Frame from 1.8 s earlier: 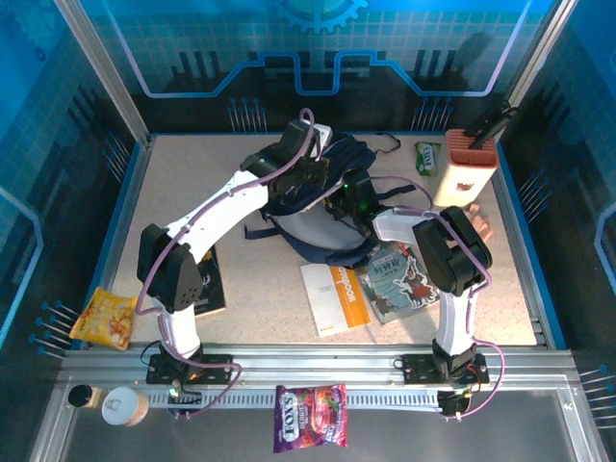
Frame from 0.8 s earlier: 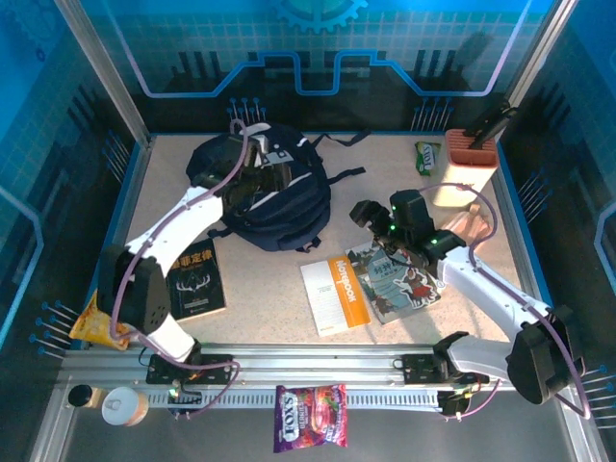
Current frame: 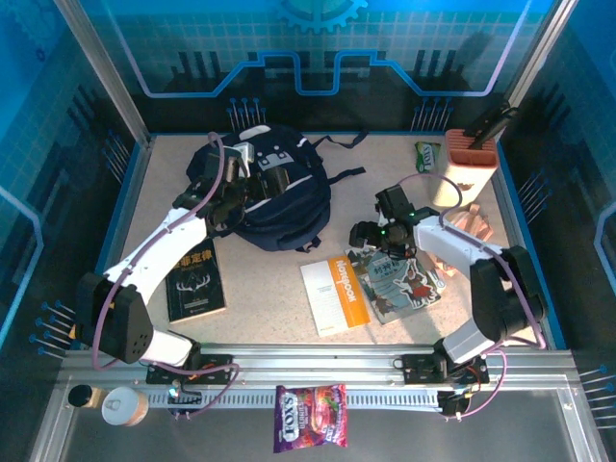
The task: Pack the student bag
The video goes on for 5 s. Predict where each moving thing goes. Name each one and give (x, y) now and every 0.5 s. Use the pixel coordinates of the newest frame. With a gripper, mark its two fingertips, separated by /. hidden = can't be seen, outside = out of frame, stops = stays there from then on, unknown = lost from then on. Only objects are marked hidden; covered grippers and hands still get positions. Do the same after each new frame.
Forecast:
teal illustrated book: (394, 279) (387, 262) (383, 248) (384, 245) (385, 245) (385, 244) (387, 243) (389, 242) (365, 215) (314, 187) (302, 181)
robot's left gripper: (252, 184)/(282, 177) (268, 191)/(295, 183) (318, 216)/(343, 206) (346, 238)/(368, 230) (350, 244)/(366, 238) (350, 248)/(365, 243) (359, 246)/(369, 242) (367, 242)/(368, 241) (355, 222)/(356, 221) (293, 194)/(294, 193) (290, 190)/(291, 188)
robot's right gripper: (356, 242)/(383, 248) (357, 236)/(382, 248) (358, 208)/(382, 221) (378, 215)/(404, 225) (384, 235)/(408, 244) (384, 237)/(408, 246) (385, 236)/(409, 246) (387, 235)/(410, 245) (384, 221)/(405, 235) (353, 202)/(363, 223) (317, 197)/(320, 218)

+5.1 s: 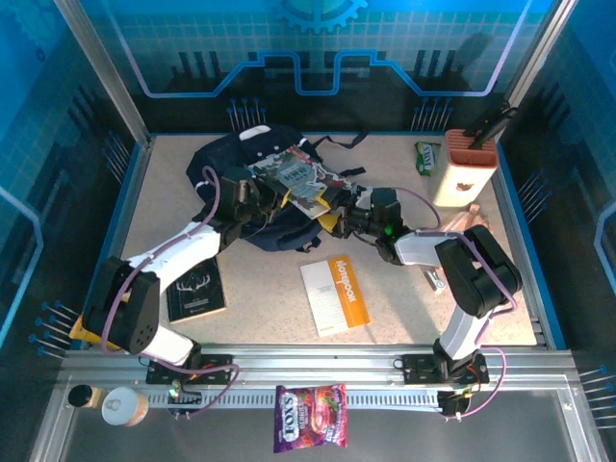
navy blue backpack: (262, 186) (262, 186) (262, 186) (262, 186) (262, 186) (262, 186) (261, 185) (263, 186) (279, 193) (292, 196) (294, 196)
teal illustrated book: (301, 181) (305, 190) (319, 193) (342, 191) (361, 195) (375, 196) (375, 194) (376, 193) (365, 205) (328, 203) (305, 196)
robot's left gripper: (288, 191)/(289, 190) (282, 197)/(283, 195) (259, 190)/(276, 176) (259, 187)/(287, 183) (277, 193)/(303, 204) (278, 202)/(293, 215) (282, 200)/(289, 208) (286, 190)/(287, 191) (290, 168)/(291, 168) (299, 165)/(300, 165) (301, 165)/(302, 165)
robot's right gripper: (317, 198)/(319, 216) (319, 205)/(319, 205) (331, 200)/(332, 201) (365, 198)/(366, 198) (378, 206)/(378, 206) (393, 203)/(393, 204) (392, 202)/(393, 203) (395, 201)/(395, 201) (382, 215)/(382, 215) (348, 207)/(349, 208) (319, 195)/(319, 196)

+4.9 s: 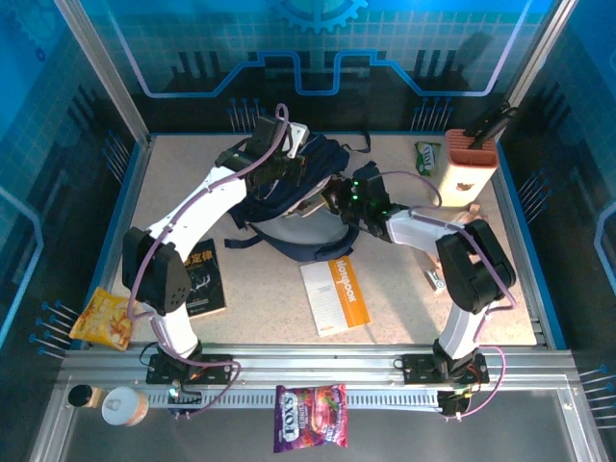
navy blue backpack: (294, 196) (294, 197) (292, 197) (275, 195) (269, 196) stops
teal illustrated book: (306, 195) (299, 196) (292, 197) (280, 195) hidden hidden hidden hidden hidden hidden hidden
white and orange notebook: (335, 295) (335, 295) (335, 295) (335, 295) (335, 295) (335, 295) (357, 280) (374, 268) stops
robot's left gripper: (301, 166)/(302, 166) (301, 163)/(302, 164) (296, 162)/(296, 162) (277, 178)/(283, 178) (247, 188)/(277, 184) (236, 191)/(267, 186) (240, 191)/(270, 185) (279, 203)/(306, 196) (333, 237)/(356, 231) (351, 253)/(365, 250) (349, 259)/(364, 255)
robot's right gripper: (322, 195)/(323, 196) (310, 197)/(310, 198) (309, 200)/(316, 216) (345, 216)/(362, 234) (354, 257)/(388, 255) (336, 286)/(366, 273) (348, 280)/(379, 271) (384, 261)/(413, 263) (383, 244)/(405, 251) (387, 261)/(398, 267) (386, 261)/(398, 267)

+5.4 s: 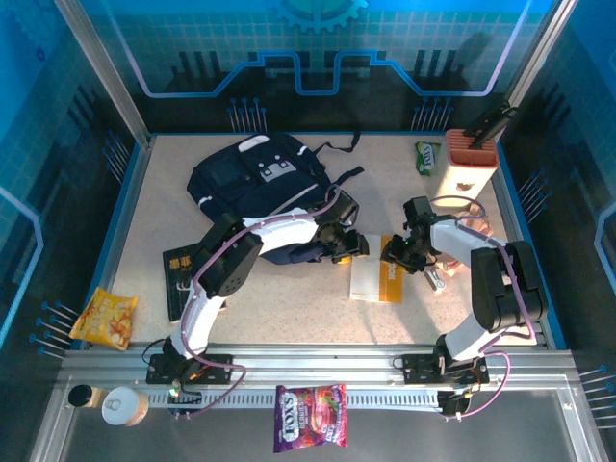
white and orange notebook: (376, 268) (380, 267) (382, 264) (376, 252) (370, 240) (354, 222) (304, 190) (302, 187) (301, 187) (321, 188) (358, 188)
robot's left gripper: (351, 261)/(364, 257) (353, 261)/(365, 258) (364, 252)/(371, 250) (362, 259)/(368, 257) (364, 258)/(365, 258) (343, 212)/(343, 212) (288, 192)/(288, 191) (288, 186)/(288, 186) (288, 186)/(288, 186) (282, 199)/(287, 188) (267, 202)/(292, 194)
robot's right gripper: (386, 261)/(398, 268) (387, 262)/(398, 267) (389, 262)/(400, 267) (390, 263)/(398, 267) (389, 261)/(399, 267) (377, 227)/(395, 243) (346, 211)/(357, 233) (323, 205)/(328, 227) (320, 195)/(320, 204) (323, 198)/(323, 198) (369, 199)/(370, 199)

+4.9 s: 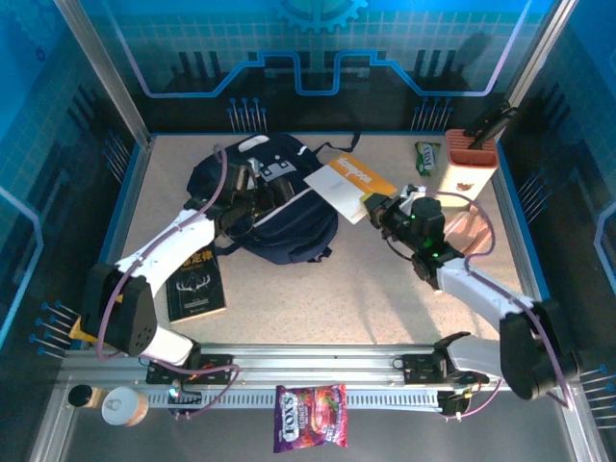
navy blue backpack: (269, 196) (269, 196) (269, 196) (277, 202) (290, 211) (298, 216) (298, 217) (295, 216) (293, 216) (296, 215) (310, 214)
white and orange notebook: (350, 188) (379, 199) (389, 207) (382, 211) (355, 213) (318, 212) (305, 212) hidden hidden hidden hidden
robot's left gripper: (266, 203)/(289, 193) (290, 204)/(311, 213) (294, 208)/(303, 215) (301, 194)/(302, 194) (307, 180)/(307, 180) (312, 179)/(312, 179) (305, 174)/(306, 175) (304, 178)/(304, 178) (275, 213)/(301, 210) (241, 235)/(265, 220) (267, 213)/(289, 200)
robot's right gripper: (363, 198)/(363, 199) (394, 211)/(394, 212) (395, 218)/(396, 218) (398, 219)/(398, 219) (360, 229)/(360, 229) (328, 213)/(328, 214) (309, 201)/(317, 215) (340, 216)/(354, 234) (370, 207)/(396, 222) (308, 199)/(333, 204) (329, 221)/(353, 230)

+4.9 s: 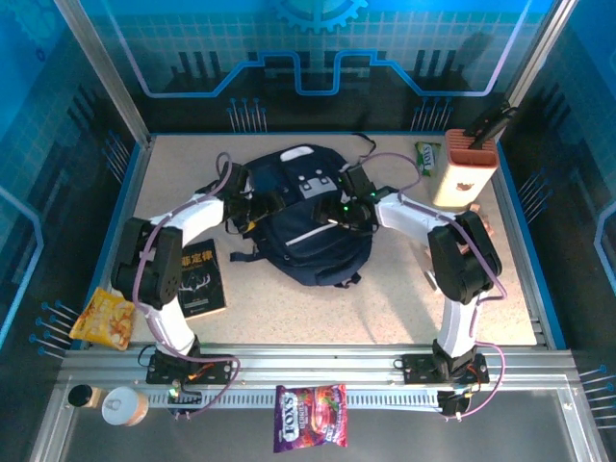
navy blue backpack: (304, 214) (326, 214) stops
black book with antler cover: (194, 280) (194, 280) (194, 280) (214, 276) (225, 274) (225, 274) (226, 274) (228, 272) (231, 267) (234, 260) (236, 254)
robot's left gripper: (257, 223)/(280, 209) (261, 207)/(284, 194) (204, 268)/(229, 246) (219, 277)/(242, 255) (232, 257)/(254, 235) (194, 287)/(216, 262) (200, 287)/(221, 264) (202, 289)/(223, 266) (210, 275)/(223, 260) (220, 265)/(227, 256) (217, 259)/(219, 256)
robot's right gripper: (319, 217)/(343, 225) (339, 212)/(366, 221) (311, 214)/(341, 216) (306, 216)/(336, 217) (287, 222)/(312, 220) (243, 261)/(259, 257) (247, 269)/(257, 265) (247, 268)/(255, 266) (253, 262)/(260, 261) (255, 261)/(261, 260) (254, 260)/(265, 258)

